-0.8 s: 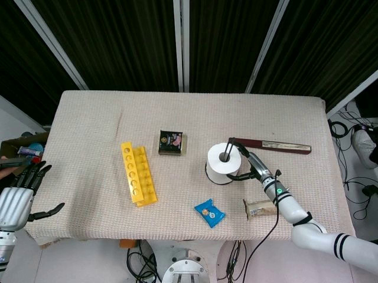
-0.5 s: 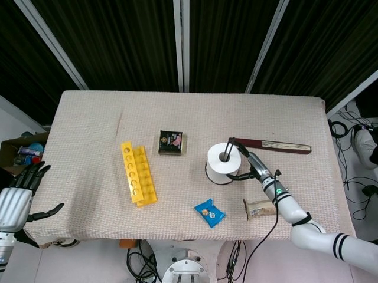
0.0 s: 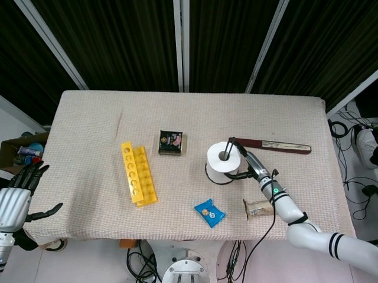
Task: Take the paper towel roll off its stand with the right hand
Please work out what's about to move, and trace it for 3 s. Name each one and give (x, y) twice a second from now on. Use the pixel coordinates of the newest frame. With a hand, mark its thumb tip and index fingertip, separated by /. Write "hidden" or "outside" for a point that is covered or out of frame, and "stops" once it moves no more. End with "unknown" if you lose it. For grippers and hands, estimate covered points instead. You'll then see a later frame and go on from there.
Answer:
white paper towel roll: (223, 162) (221, 154) (223, 139) (250, 119) (275, 140) (263, 168) (268, 165)
right robot hand: (224, 173)/(232, 141) (225, 167)/(232, 136) (229, 159)/(240, 120) (254, 144)/(274, 101) (274, 159)/(292, 126) (265, 183)/(274, 153) (279, 190)/(295, 150)

